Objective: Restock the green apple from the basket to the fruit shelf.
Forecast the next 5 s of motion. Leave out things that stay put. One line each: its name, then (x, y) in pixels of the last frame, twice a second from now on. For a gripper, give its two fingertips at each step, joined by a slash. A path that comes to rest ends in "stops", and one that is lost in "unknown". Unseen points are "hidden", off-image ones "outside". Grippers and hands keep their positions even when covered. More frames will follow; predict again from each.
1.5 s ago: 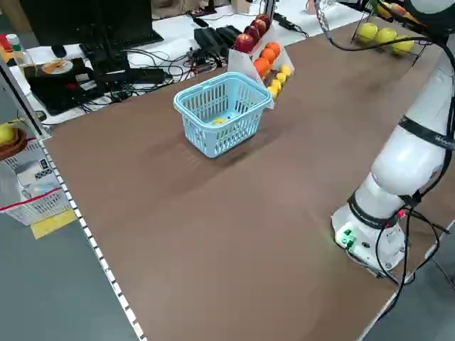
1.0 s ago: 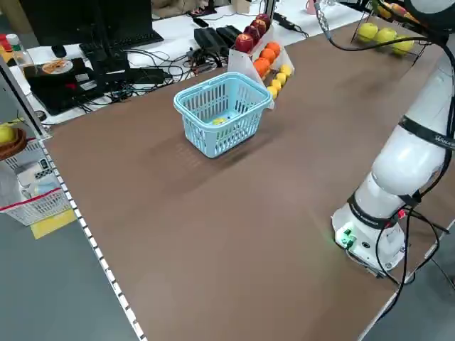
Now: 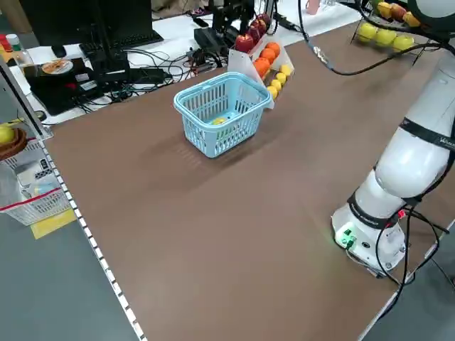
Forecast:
green apple: (220, 127) (220, 127) (220, 127) (220, 127) (220, 127) (220, 127) (220, 127) (220, 127) (220, 127) (220, 126) (220, 114)
black robot gripper: (219, 40)/(243, 33) (216, 60)/(238, 52) (214, 80)/(234, 72) (212, 99)/(230, 89) (213, 108)/(230, 99) (213, 118)/(230, 109) (214, 126)/(230, 118) (214, 128)/(230, 119) (213, 130)/(229, 121) (214, 130)/(228, 121) (213, 117)/(228, 108)

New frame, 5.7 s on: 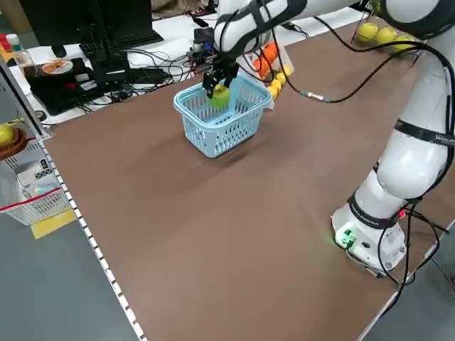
green apple: (219, 96) (234, 80) (248, 63) (278, 46) (308, 29) (337, 10) hidden hidden hidden hidden hidden
black robot gripper: (210, 98)/(227, 89) (225, 82)/(240, 72) (240, 66)/(253, 55) (270, 53)/(281, 39) (300, 37)/(309, 22) (331, 19)/(338, 5) outside outside outside outside outside

